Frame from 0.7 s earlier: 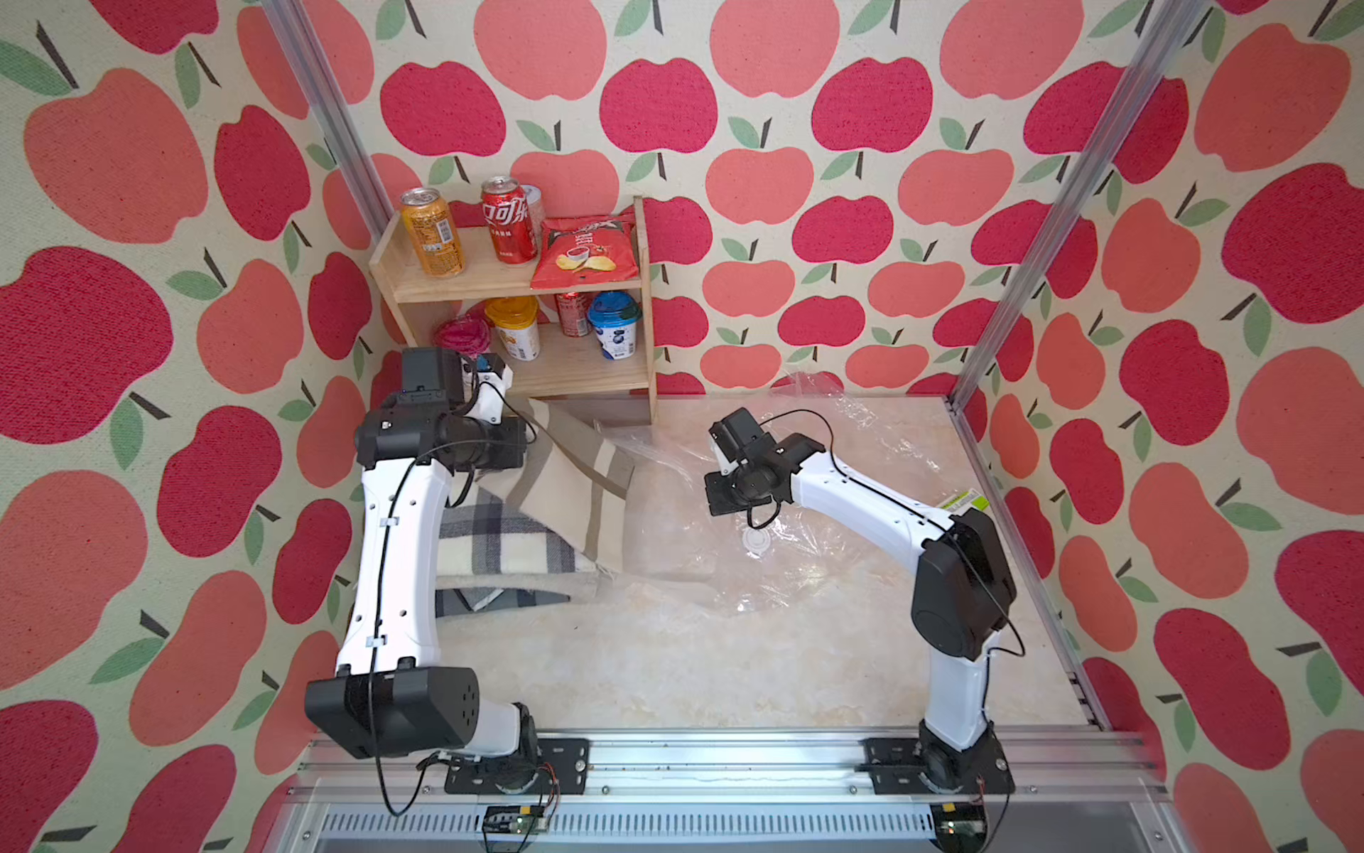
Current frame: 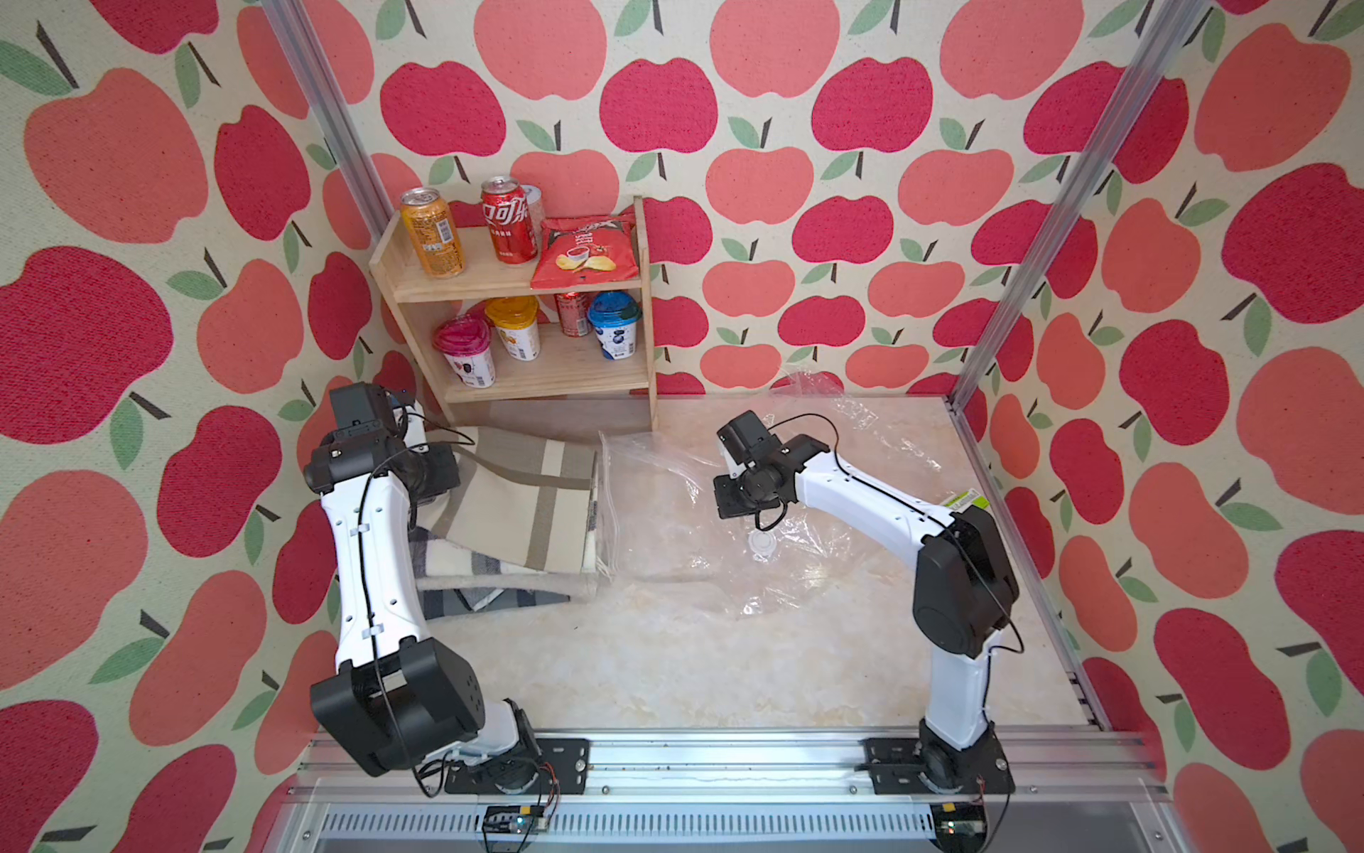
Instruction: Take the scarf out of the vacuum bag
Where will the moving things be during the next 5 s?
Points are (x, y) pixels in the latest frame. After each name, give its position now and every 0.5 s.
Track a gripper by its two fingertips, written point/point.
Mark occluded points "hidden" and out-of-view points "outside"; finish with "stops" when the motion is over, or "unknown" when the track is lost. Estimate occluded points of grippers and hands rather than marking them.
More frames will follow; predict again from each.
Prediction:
beige striped scarf: (511, 501) (510, 504) (509, 508) (509, 508) (509, 508) (509, 508) (509, 508) (507, 504) (501, 493) (496, 483) (494, 478)
clear plastic vacuum bag: (774, 495) (790, 492) (806, 488) (781, 494) (757, 499) stops
robot's left gripper: (442, 476)/(445, 475) (398, 475)/(454, 453) (426, 472)/(477, 442) (503, 475)/(545, 450) (511, 480)/(551, 457) (497, 515)/(540, 487) (483, 515)/(529, 489) (459, 514)/(510, 489) (507, 515)/(559, 507) (517, 495)/(569, 494) (518, 487)/(569, 486)
robot's right gripper: (727, 505)/(728, 505) (769, 498)/(769, 498) (825, 430)/(826, 430) (680, 495)/(715, 482) (690, 534)/(719, 508) (780, 494)/(823, 480) (667, 497)/(707, 476) (665, 562)/(702, 530) (886, 460)/(947, 461) (895, 539)/(948, 549) (863, 508)/(912, 507)

